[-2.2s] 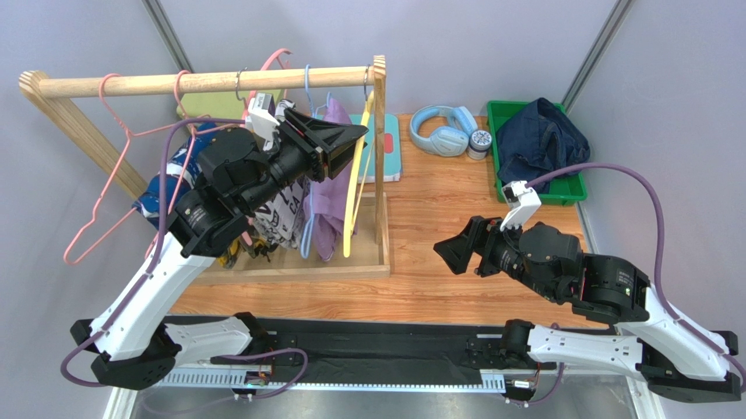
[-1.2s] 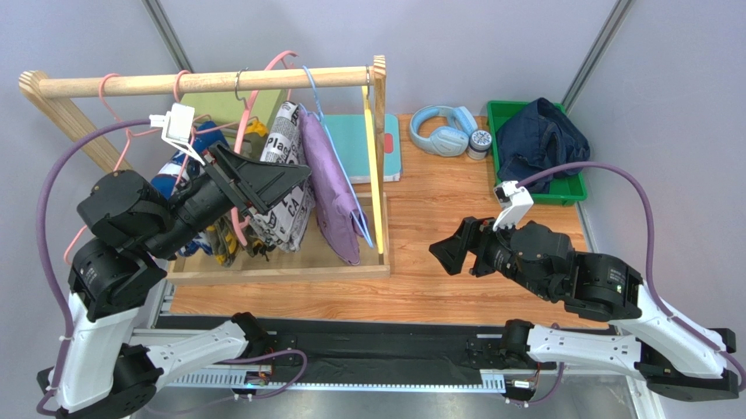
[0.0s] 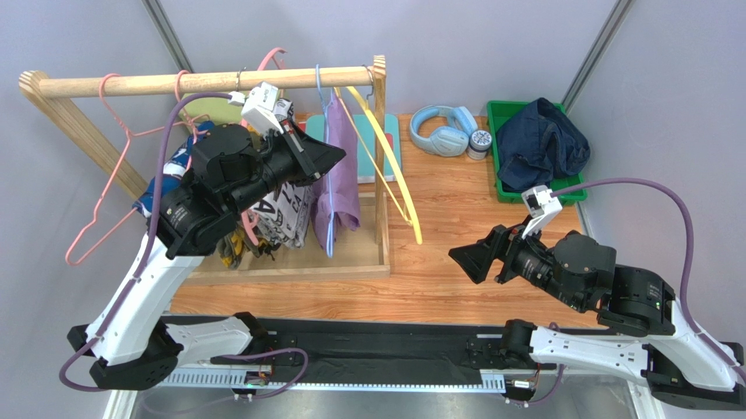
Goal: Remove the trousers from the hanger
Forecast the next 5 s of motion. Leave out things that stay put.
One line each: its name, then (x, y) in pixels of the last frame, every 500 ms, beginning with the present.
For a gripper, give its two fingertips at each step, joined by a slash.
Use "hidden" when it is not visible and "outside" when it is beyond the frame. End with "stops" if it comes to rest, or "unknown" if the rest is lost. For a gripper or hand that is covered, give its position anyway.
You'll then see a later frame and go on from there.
purple trousers: (336, 175) (335, 208) (320, 212) (299, 226) (279, 278) (287, 304) (280, 286) (288, 282) (287, 277) (282, 277) (280, 278)
light blue wire hanger: (329, 166) (307, 172) (287, 175) (250, 202) (217, 264) (223, 293) (225, 273) (241, 253) (242, 242) (237, 245) (234, 247)
yellow hanger: (381, 159) (372, 162) (356, 162) (357, 166) (365, 171) (371, 170) (369, 163) (372, 165) (374, 167) (367, 168) (363, 168)
left gripper: (346, 152)/(343, 157) (328, 148)/(325, 153) (309, 149)/(306, 153) (264, 179)/(262, 184) (226, 252)/(224, 256) (233, 285)/(230, 290) (243, 260)/(240, 264) (265, 234)/(262, 238) (259, 221)/(257, 226) (250, 221)/(248, 226) (248, 222)/(246, 226)
right gripper: (449, 251)/(477, 283) (444, 259)/(475, 291) (436, 260)/(468, 291) (410, 251)/(433, 277) (381, 232)/(394, 251) (373, 223)/(387, 241) (376, 256)/(394, 277) (389, 324)/(411, 354) (282, 370)/(289, 392) (252, 357)/(261, 369) (251, 332)/(263, 346)

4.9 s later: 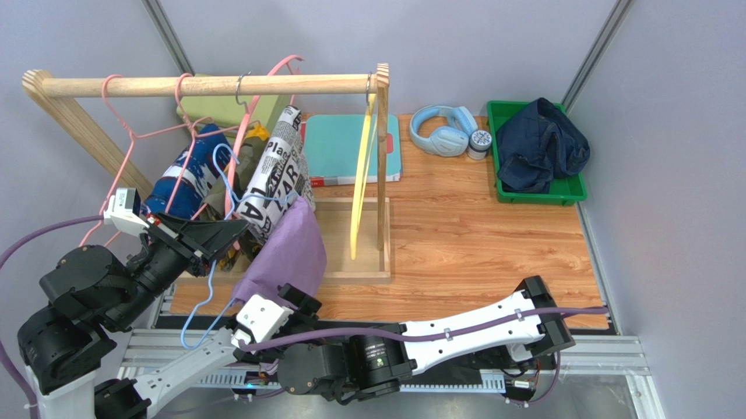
right gripper: (249, 335)/(262, 348) (255, 323)/(267, 338) (267, 315)/(278, 329) (269, 311)/(281, 325) (256, 310)/(269, 326) (256, 294)/(270, 313) (250, 298)/(268, 322) (252, 294)/(273, 319) (268, 292)/(293, 320) (276, 288)/(304, 314) (264, 281)/(286, 308)

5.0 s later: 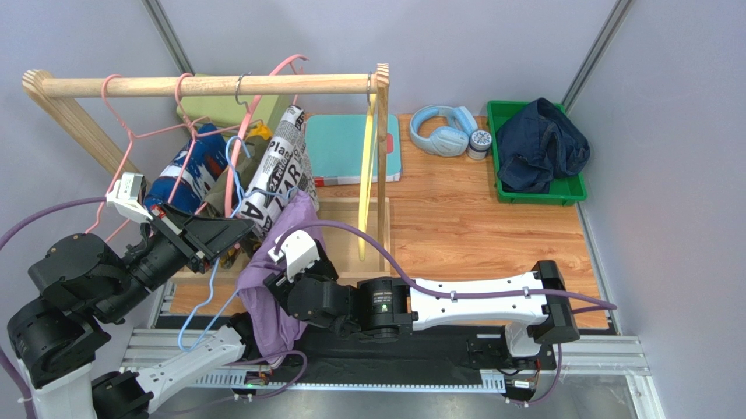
purple trousers: (281, 280) (277, 279) (280, 277) (279, 277) (288, 264) (288, 270) (269, 259) (310, 285) (415, 356) (431, 313) (452, 249)
light blue wire hanger: (235, 243) (234, 242) (232, 242) (227, 245) (244, 232) (249, 231) (251, 234) (253, 243) (244, 240) (237, 235) (239, 225)
left gripper: (254, 221)/(252, 226) (253, 220)/(251, 225) (253, 221)/(251, 226) (248, 226)/(246, 230) (247, 219)/(245, 224) (249, 219)/(247, 223) (253, 222)/(250, 227) (253, 232)/(251, 237) (243, 234)/(241, 238) (234, 233)/(232, 237) (242, 221)/(239, 226)
right gripper: (265, 282)/(287, 308) (255, 274)/(276, 298) (247, 275)/(263, 287) (253, 268)/(263, 278) (269, 267)/(276, 274) (272, 267)/(278, 274) (290, 254)/(295, 261) (378, 281)/(383, 289) (433, 320)/(441, 327) (472, 272)/(477, 280) (481, 205)/(484, 214)

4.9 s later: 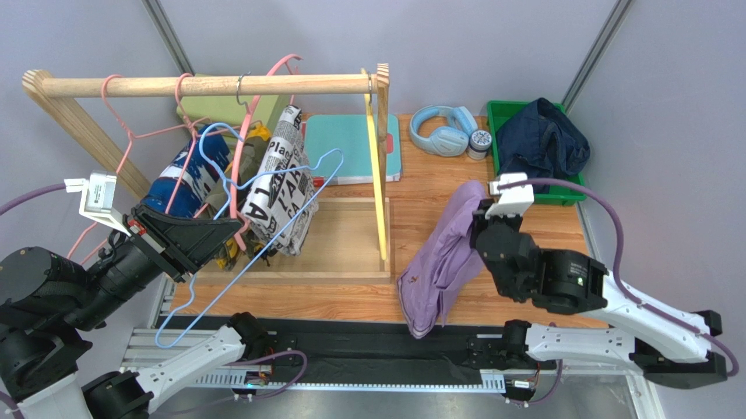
purple trousers: (446, 258) (500, 175) (610, 131) (529, 133) (527, 144) (541, 163) (544, 170) (545, 164) stops
light blue wire hanger: (240, 225) (234, 227) (235, 229) (247, 216) (255, 203) (252, 205) (264, 204) (268, 201) (269, 173) (287, 156) (289, 165)
green plastic bin: (536, 152) (536, 152) (536, 152) (536, 152) (536, 152) (553, 173) (560, 182) stops
dark blue jeans: (541, 144) (541, 144) (541, 144) (541, 144) (541, 144) (557, 169) (564, 183) stops
left gripper: (242, 221)/(240, 226) (234, 224)/(232, 229) (240, 227)/(238, 232) (249, 216)/(246, 220) (260, 198)/(258, 203) (258, 200)/(255, 205) (269, 195)/(266, 200) (274, 192)/(272, 196) (274, 160)/(272, 165) (296, 139)/(294, 144) (308, 158)/(304, 165)
right gripper: (474, 214)/(478, 223) (529, 134)/(532, 142) (592, 85)/(597, 92) (516, 100)/(522, 103) (516, 124)/(522, 128) (539, 136)/(546, 143) (539, 139)/(555, 151) (500, 176)/(521, 187) (483, 207)/(500, 226) (471, 228)/(490, 251) (462, 236)/(484, 257)

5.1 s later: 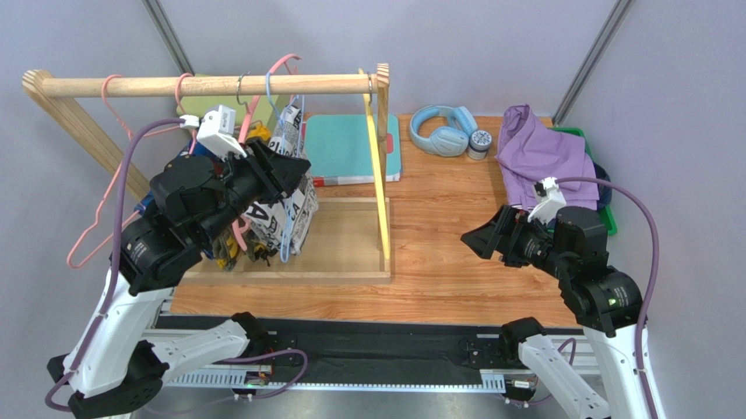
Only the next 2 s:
left gripper: (310, 163)/(305, 171) (271, 196)/(286, 213) (277, 284)/(266, 332) (345, 295)/(335, 317) (349, 283)/(340, 303)
right gripper: (460, 237)/(483, 258) (448, 244)/(475, 263) (427, 260)/(457, 275) (412, 278)/(439, 293) (422, 267)/(449, 292)

